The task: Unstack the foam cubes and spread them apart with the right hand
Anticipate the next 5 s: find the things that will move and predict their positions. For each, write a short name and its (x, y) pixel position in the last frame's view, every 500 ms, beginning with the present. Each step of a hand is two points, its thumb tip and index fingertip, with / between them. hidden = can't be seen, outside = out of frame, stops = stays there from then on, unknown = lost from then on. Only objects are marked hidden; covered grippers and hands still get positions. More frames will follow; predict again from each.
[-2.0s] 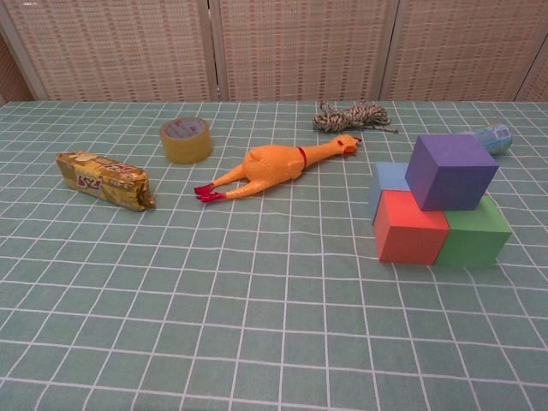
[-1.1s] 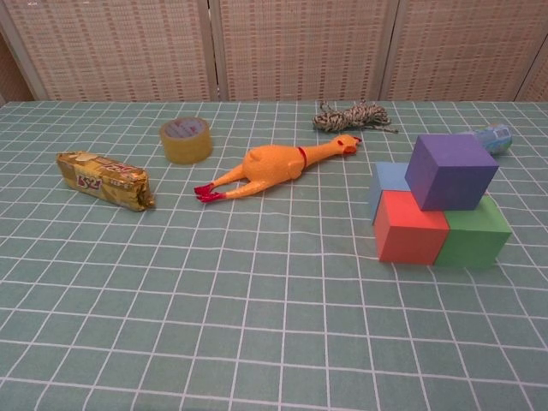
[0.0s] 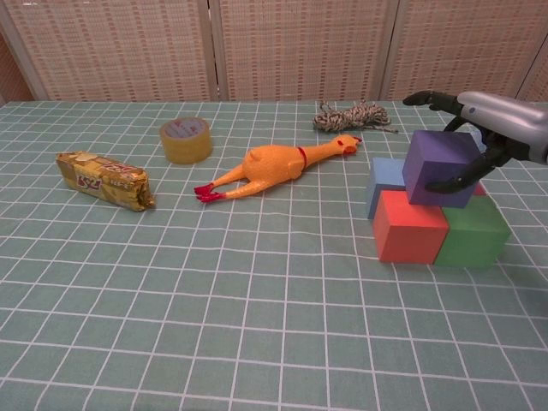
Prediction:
purple foam cube: (442, 168) (450, 159) (546, 182) hidden hidden hidden hidden hidden hidden hidden hidden
green foam cube: (468, 229) (471, 234) (471, 234) (471, 234) (471, 234) (471, 234) (471, 234) (469, 234) (464, 235) (459, 236) (459, 236)
orange-red foam cube: (409, 226) (408, 225) (408, 225) (408, 225) (408, 225) (408, 225) (406, 225) (400, 224) (392, 223) (386, 222) (385, 222)
blue foam cube: (396, 188) (394, 186) (394, 186) (394, 186) (394, 186) (394, 186) (393, 185) (389, 183) (380, 180) (372, 176) (370, 176)
crimson foam cube: (454, 194) (457, 197) (457, 197) (457, 197) (457, 197) (457, 197) (455, 197) (443, 195) (430, 192) (418, 189) (416, 189)
right robot hand: (426, 187)/(403, 102) (425, 176)/(420, 134) (546, 190)/(541, 152) outside outside outside (542, 241)/(531, 195) (511, 247)/(482, 197) (492, 262)/(460, 196) (486, 268)/(446, 192) (502, 277)/(446, 192)

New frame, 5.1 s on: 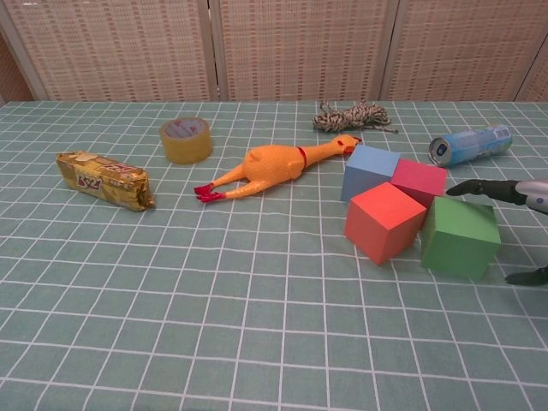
green foam cube: (459, 236) (457, 238) (457, 236) (479, 233) (523, 297) (524, 325) stops
orange-red foam cube: (385, 222) (383, 221) (378, 221) (378, 221) (378, 221) (378, 221) (378, 221) (378, 221) (376, 221) (364, 234) (360, 277)
crimson foam cube: (416, 189) (412, 188) (404, 184) (404, 184) (404, 184) (404, 184) (404, 184) (404, 184) (406, 186) (413, 193) (414, 193)
right robot hand: (505, 279)/(446, 193) (493, 279)/(441, 190) (462, 266)/(427, 182) (482, 265)/(450, 196) (543, 329)/(478, 251) (536, 329)/(462, 235) (469, 270)/(393, 170) (391, 248)/(330, 173) (377, 256)/(322, 191) (359, 265)/(321, 212) (358, 313)/(304, 247)

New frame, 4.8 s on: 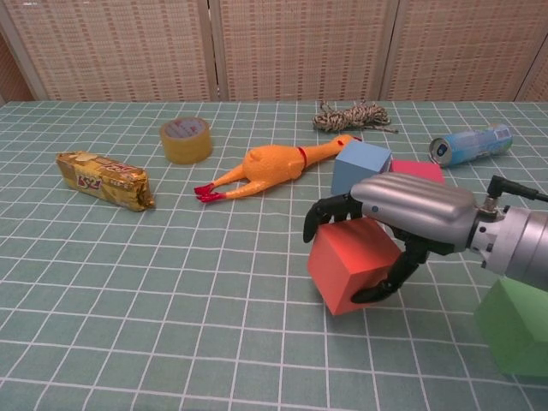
orange-red foam cube: (355, 265) (368, 296) (349, 288) (368, 285) (375, 284) stops
crimson foam cube: (414, 193) (414, 193) (414, 193) (414, 193) (414, 193) (414, 193) (414, 194) (407, 196) (408, 209) (428, 222) (437, 216)
right robot hand: (351, 299)/(307, 241) (368, 333)/(300, 258) (369, 290)/(302, 187) (394, 223)/(352, 125) (421, 203)/(392, 115) (428, 211)/(403, 131) (422, 217)/(401, 149) (413, 222)/(394, 164) (415, 238)/(390, 174) (439, 252)/(404, 186) (452, 246)/(413, 174)

